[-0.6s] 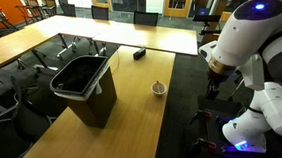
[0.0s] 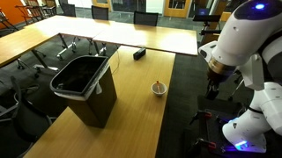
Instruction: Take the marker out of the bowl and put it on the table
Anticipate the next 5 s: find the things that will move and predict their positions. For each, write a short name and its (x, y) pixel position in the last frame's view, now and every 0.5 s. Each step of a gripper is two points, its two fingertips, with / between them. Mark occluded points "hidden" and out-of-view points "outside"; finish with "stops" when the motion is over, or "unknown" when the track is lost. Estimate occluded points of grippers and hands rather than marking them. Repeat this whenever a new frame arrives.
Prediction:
gripper: (208, 81)/(206, 97) (181, 84)/(183, 98) (165, 82)/(171, 93) (164, 82)/(170, 92) (160, 84)/(169, 92) (154, 86)/(164, 89) (154, 87)/(162, 88) (155, 87)/(161, 88) (157, 86)/(159, 87) (156, 84)/(157, 84) (153, 80)/(154, 80)

